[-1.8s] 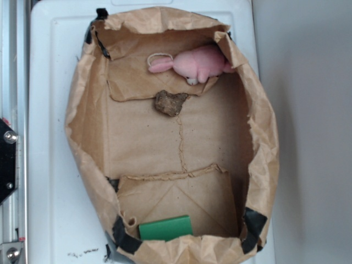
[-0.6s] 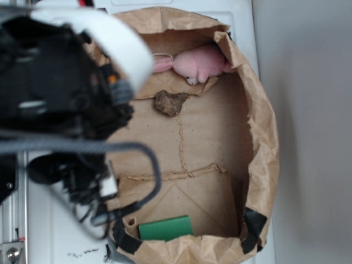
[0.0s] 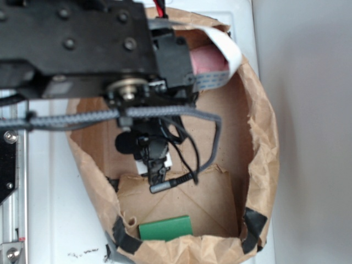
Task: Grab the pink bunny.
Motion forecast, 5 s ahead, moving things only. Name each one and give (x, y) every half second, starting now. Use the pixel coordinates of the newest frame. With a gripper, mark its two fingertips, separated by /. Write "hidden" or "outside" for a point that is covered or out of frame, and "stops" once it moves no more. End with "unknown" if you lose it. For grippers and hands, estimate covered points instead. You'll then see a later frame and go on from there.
black robot gripper: (156, 160)/(153, 74) (156, 160)/(153, 74) (156, 160)/(153, 74) (165, 157)/(161, 71) (158, 152)/(150, 67) (142, 139)/(122, 62) (147, 128)/(118, 58) (189, 128)/(163, 58) (217, 123)/(193, 55) (222, 112)/(201, 50) (217, 114)/(198, 50)

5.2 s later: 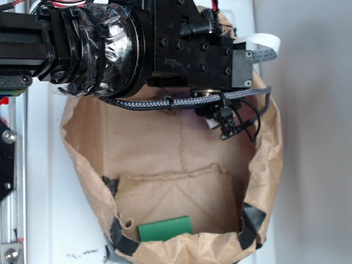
pink plush bunny: hidden hidden hidden hidden hidden hidden hidden hidden (197, 128) (199, 150) (191, 154)
black robot gripper: (213, 117)/(195, 50) (210, 113)/(194, 47) (210, 107)/(195, 44) (208, 101)/(197, 43) (206, 94)/(198, 44) (204, 88)/(197, 47) (202, 82)/(197, 50) (194, 100)/(187, 68) (184, 125)/(179, 95) (185, 146)/(181, 113) (179, 157)/(179, 121)

